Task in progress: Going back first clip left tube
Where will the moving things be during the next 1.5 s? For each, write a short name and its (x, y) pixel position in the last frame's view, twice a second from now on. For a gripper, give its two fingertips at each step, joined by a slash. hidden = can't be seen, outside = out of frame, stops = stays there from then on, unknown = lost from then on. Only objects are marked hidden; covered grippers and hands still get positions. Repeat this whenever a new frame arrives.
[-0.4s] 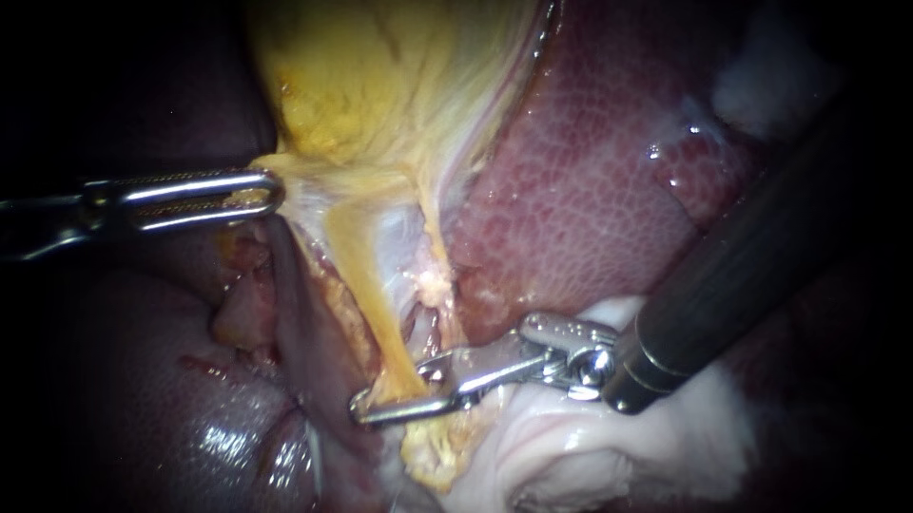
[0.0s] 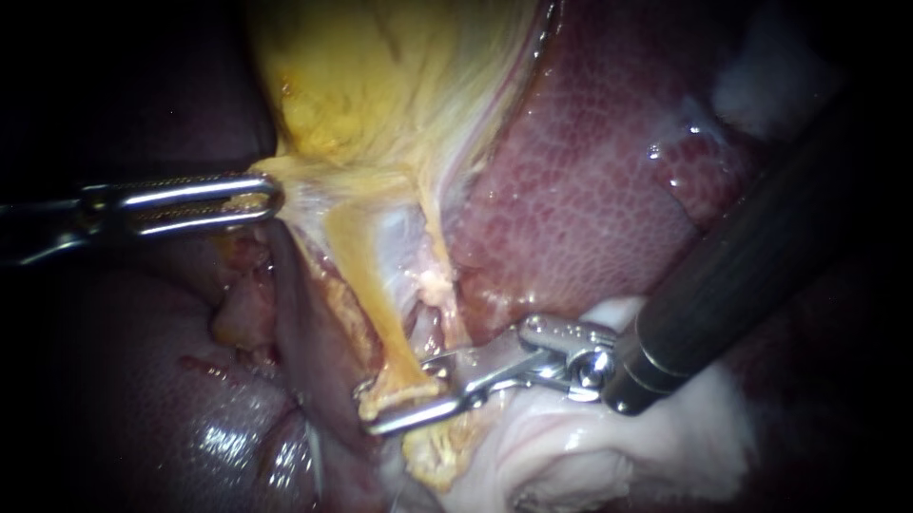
left gripper: (281, 188)/(280, 205) (280, 198)/(278, 216) (280, 203)/(278, 220) (304, 215)/(301, 231)
right gripper: (371, 378)/(368, 430) (395, 334)/(388, 401) (463, 310)/(484, 386) (541, 263)/(560, 347)

